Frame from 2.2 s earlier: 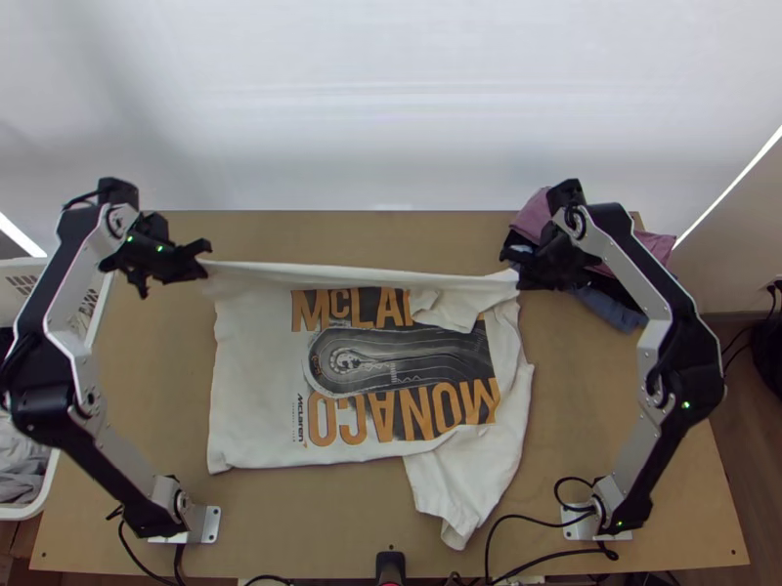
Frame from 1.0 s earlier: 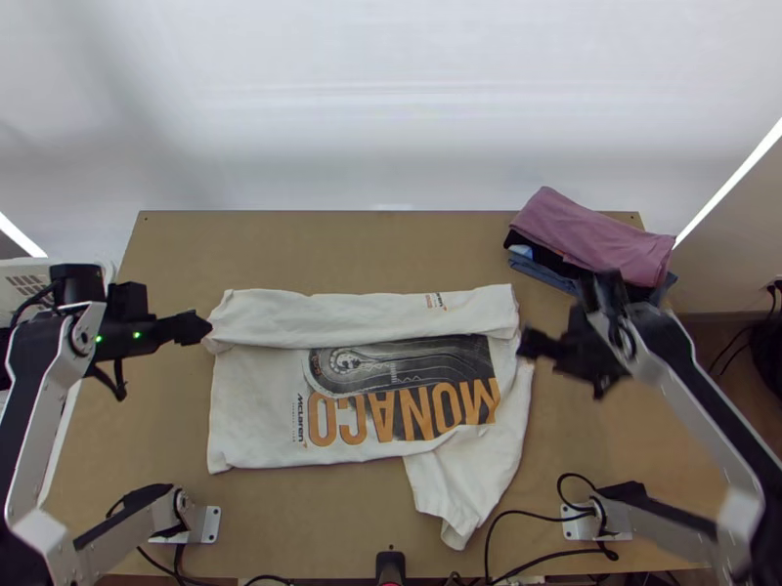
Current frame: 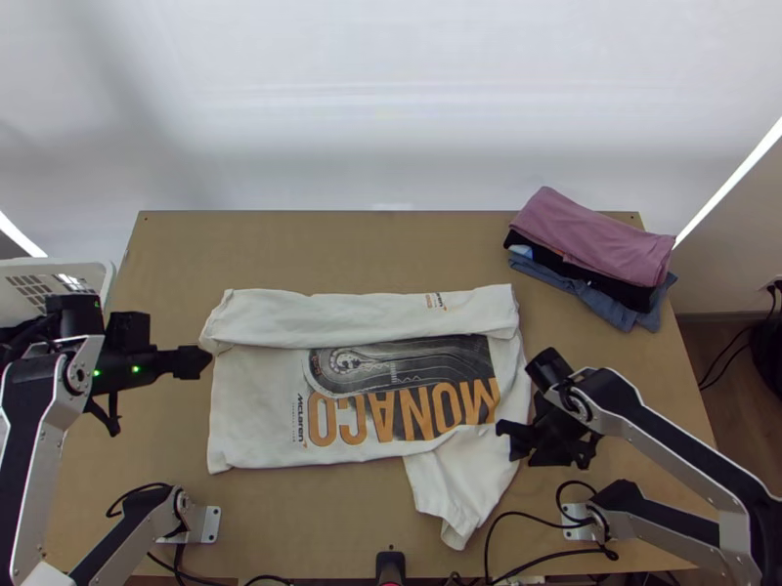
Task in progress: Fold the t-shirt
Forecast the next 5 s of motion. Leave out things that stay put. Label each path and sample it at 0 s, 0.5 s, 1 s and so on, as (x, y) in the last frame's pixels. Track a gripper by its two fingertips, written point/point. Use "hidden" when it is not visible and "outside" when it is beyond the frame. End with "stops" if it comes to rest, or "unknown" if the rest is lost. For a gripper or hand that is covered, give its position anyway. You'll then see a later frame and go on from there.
white printed t-shirt: (375, 389) (375, 389) (375, 389) (375, 389) (375, 389) (376, 387) (379, 380) (375, 363) (372, 346) (369, 332) (370, 333)
robot's left gripper: (193, 357)/(193, 357) (179, 424)/(179, 424) (191, 460)/(191, 460) (205, 466)/(205, 466) (216, 465)/(216, 465) (197, 440)/(197, 440) (177, 391)/(214, 405) (183, 322)/(222, 329) (188, 281)/(227, 286) (204, 280)/(204, 280) (189, 305)/(189, 305)
robot's right gripper: (517, 458)/(517, 458) (515, 457)/(515, 457) (515, 456)/(515, 456) (515, 456)/(515, 456) (515, 456)/(515, 456) (516, 451)/(516, 451) (508, 411)/(508, 411) (503, 358)/(503, 358) (500, 285)/(500, 285) (498, 274)/(498, 274) (540, 219)/(540, 219)

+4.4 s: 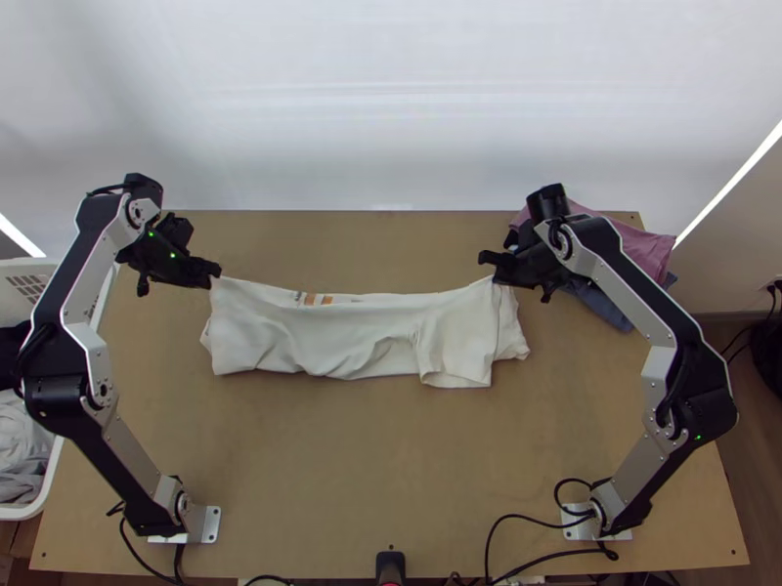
white printed t-shirt: (369, 332) (370, 333) (370, 333) (373, 333) (322, 333) (307, 331) (342, 330) (354, 329) (360, 328) stops
robot's left gripper: (203, 285)/(203, 285) (187, 294)/(187, 294) (207, 331)/(207, 331) (249, 331)/(249, 331) (188, 323)/(188, 323) (228, 296)/(228, 296) (333, 315)/(333, 315) (415, 299)/(415, 299) (376, 245)/(376, 245) (327, 230)/(327, 230) (311, 235)/(311, 235)
robot's right gripper: (496, 277)/(496, 277) (532, 224)/(532, 224) (539, 226)/(539, 226) (553, 213)/(553, 213) (562, 211)/(562, 211) (560, 215)/(560, 215) (560, 215)/(560, 215) (534, 239)/(534, 239) (480, 282)/(480, 282) (433, 320)/(433, 320) (429, 316)/(429, 316)

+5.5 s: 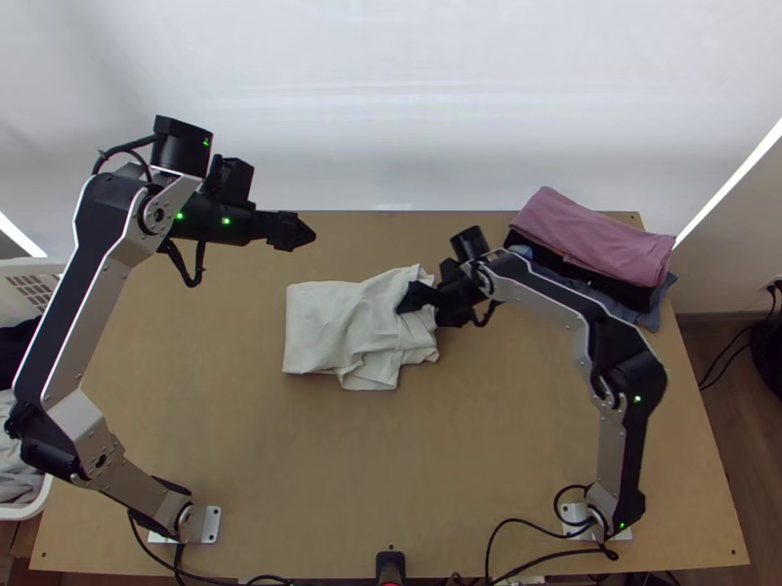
white printed t-shirt: (363, 327) (358, 326) (411, 266) (507, 177) (557, 176) (565, 175) (570, 176) (577, 197) (585, 210) (592, 223) (595, 231)
robot's left gripper: (298, 232)/(298, 232) (283, 227)/(283, 227) (279, 225)/(279, 225) (278, 224)/(278, 224) (277, 222)/(277, 222) (277, 222)/(277, 222) (277, 222)/(277, 222) (277, 221)/(277, 221) (280, 221)/(280, 221) (277, 217)/(277, 217) (265, 208)/(265, 208)
robot's right gripper: (405, 315)/(405, 315) (385, 320)/(385, 320) (422, 250)/(422, 250) (537, 128)/(537, 128) (578, 153)/(578, 153) (582, 151)/(582, 151) (588, 139)/(588, 139) (630, 203)/(630, 203) (662, 247)/(662, 247) (751, 152)/(751, 152) (668, 208)/(668, 208)

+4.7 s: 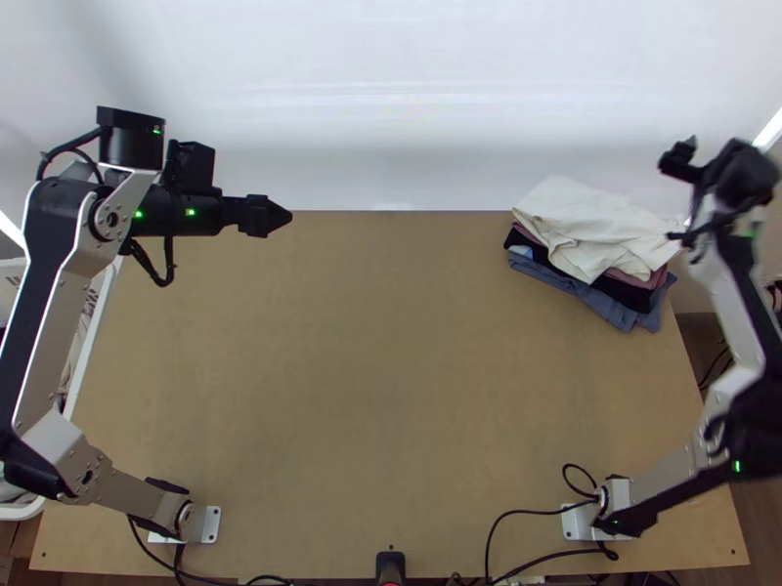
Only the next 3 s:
robot's left gripper: (275, 212)/(275, 212) (258, 207)/(258, 207) (219, 198)/(219, 198) (49, 197)/(49, 197) (55, 325)/(55, 325) (126, 350)/(126, 350) (134, 354)/(134, 354)
robot's right gripper: (718, 143)/(718, 143) (660, 238)/(660, 238) (759, 179)/(759, 179) outside (691, 321)/(691, 321) (609, 348)/(609, 348) (628, 352)/(628, 352)

